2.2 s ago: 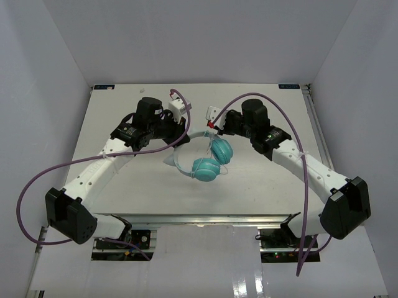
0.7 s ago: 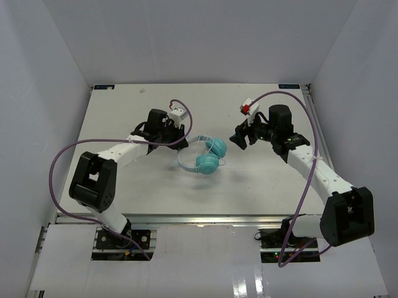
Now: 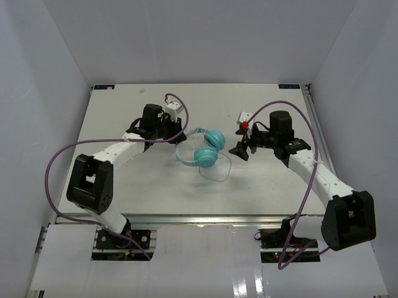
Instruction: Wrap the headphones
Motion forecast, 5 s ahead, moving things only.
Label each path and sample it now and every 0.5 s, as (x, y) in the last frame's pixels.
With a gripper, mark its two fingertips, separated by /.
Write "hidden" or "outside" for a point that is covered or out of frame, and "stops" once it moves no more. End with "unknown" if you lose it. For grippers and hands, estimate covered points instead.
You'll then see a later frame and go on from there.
teal cat-ear headphones with cable: (200, 148) (195, 138) (194, 127) (192, 123) (191, 115) (187, 101) (188, 99) (188, 98) (188, 98) (186, 98) (185, 102)
robot's left gripper: (184, 136)/(186, 137) (176, 125)/(178, 126) (172, 111)/(174, 112) (170, 109)/(173, 110) (168, 101)/(170, 102) (160, 88)/(163, 88) (162, 86)/(166, 87) (163, 86)/(166, 87) (161, 85)/(164, 86) (156, 86)/(160, 86) (154, 88)/(157, 89)
robot's right gripper: (229, 151)/(235, 134) (229, 175)/(226, 153) (202, 166)/(204, 146) (185, 151)/(191, 133) (181, 150)/(184, 140) (196, 168)/(196, 167) (193, 166)/(198, 148) (173, 134)/(183, 121) (181, 136)/(181, 136) (194, 148)/(194, 147) (204, 166)/(204, 166)

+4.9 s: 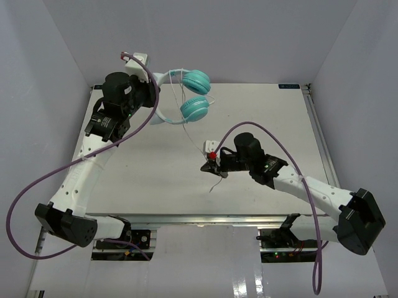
teal cat-ear headphones with cable: (183, 97) (189, 120) (195, 142) (199, 155) (198, 159) (198, 157) (198, 152) (198, 146) (198, 139) (199, 131) (200, 128)
robot's left gripper: (155, 87)/(158, 88) (159, 107)/(162, 107) (174, 126)/(176, 127) (185, 138)/(187, 140) (187, 140)/(189, 142) (185, 138)/(187, 141) (182, 132)/(184, 134) (180, 129)/(183, 131) (179, 131)/(182, 132) (182, 124)/(184, 124) (181, 128)/(184, 128)
robot's right gripper: (200, 169)/(200, 169) (212, 132)/(212, 132) (209, 120)/(209, 120) (206, 121)/(206, 120) (215, 122)/(215, 119) (215, 126)/(215, 126) (207, 138)/(207, 138) (203, 141)/(203, 141) (201, 142)/(202, 142) (205, 137)/(205, 137) (204, 138)/(205, 138)

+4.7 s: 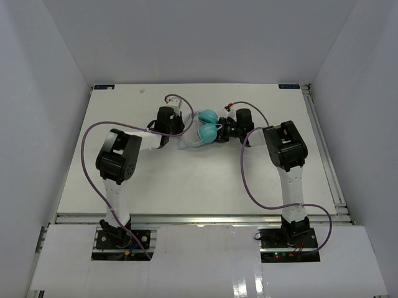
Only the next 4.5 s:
robot's left gripper: (181, 126)/(184, 126) (181, 127)/(185, 127) (182, 127)/(187, 127) (183, 128)/(188, 127) (185, 126)/(190, 125) (186, 124)/(190, 124) (185, 124)/(190, 123) (182, 125)/(192, 122) (172, 114)/(188, 114) (158, 132)/(174, 138)
robot's right gripper: (205, 138)/(205, 138) (204, 138)/(205, 139) (202, 137)/(205, 141) (204, 138)/(207, 142) (205, 137)/(209, 143) (212, 140)/(216, 145) (217, 142)/(221, 148) (225, 145)/(230, 149) (234, 150)/(242, 149) (250, 141)/(266, 128)

